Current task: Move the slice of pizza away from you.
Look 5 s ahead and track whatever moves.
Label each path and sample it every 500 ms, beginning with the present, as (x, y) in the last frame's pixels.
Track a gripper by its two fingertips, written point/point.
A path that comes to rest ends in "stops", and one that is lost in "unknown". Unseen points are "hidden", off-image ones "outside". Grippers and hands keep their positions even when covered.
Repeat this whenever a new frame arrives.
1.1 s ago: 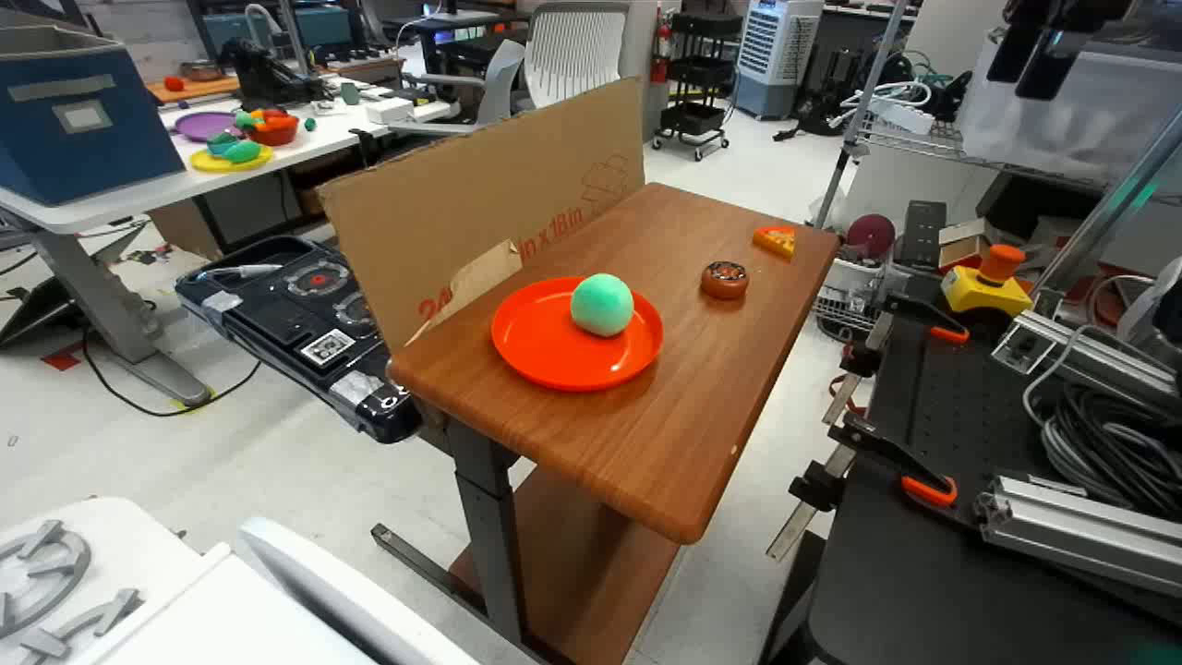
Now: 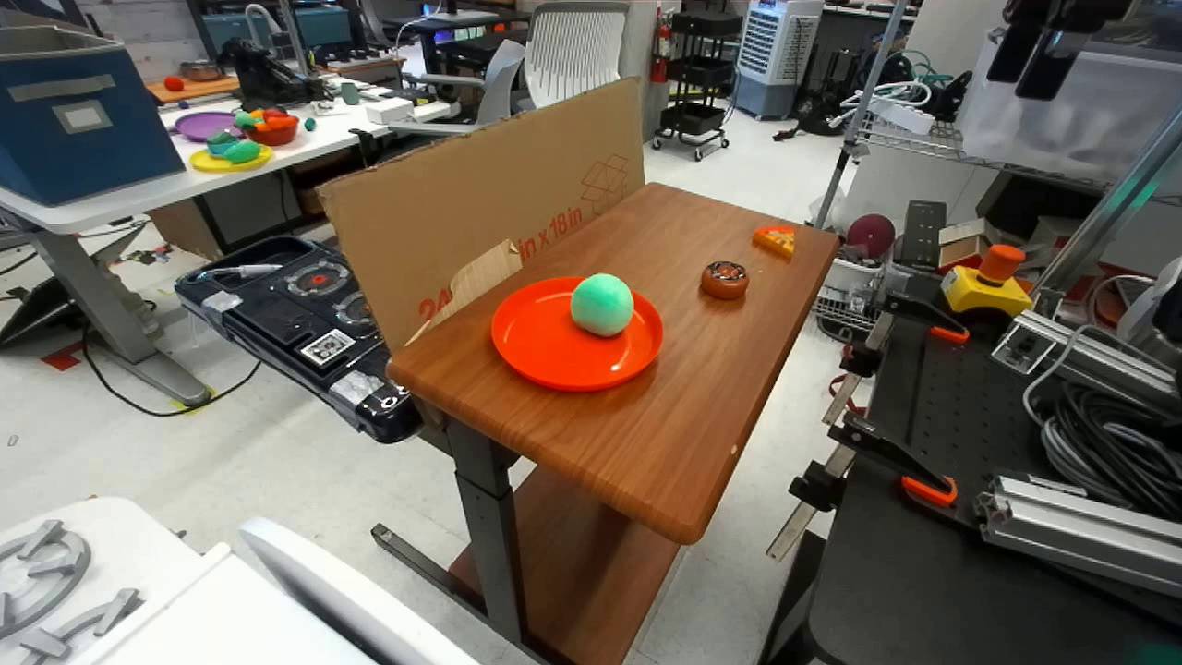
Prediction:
toy pizza slice: (776, 240) (776, 240) (776, 240) (776, 240) (776, 240) (776, 240) (776, 240) (771, 240) (746, 213) (684, 194) (634, 216)
gripper: (1002, 81)/(1032, 98) (992, 76)/(1009, 91) (938, 77)/(921, 86) (881, 125)/(844, 133) (824, 176)/(786, 186) (797, 205)/(757, 217) (798, 233)/(757, 246) (786, 237)/(756, 246) (768, 212)/(738, 221) (701, 184)/(670, 191) (648, 215)/(615, 224)

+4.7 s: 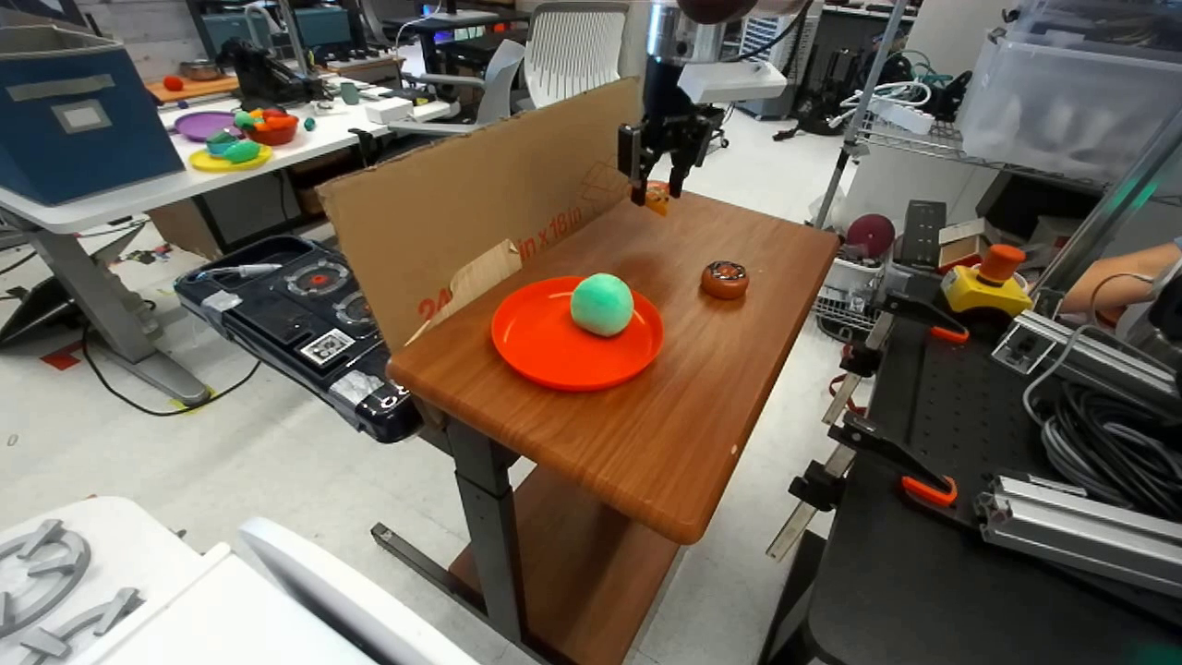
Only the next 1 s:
toy pizza slice: (652, 196) (619, 234) (616, 236)
gripper: (671, 195)/(639, 203) (637, 232)/(605, 241) (657, 225)/(615, 242)

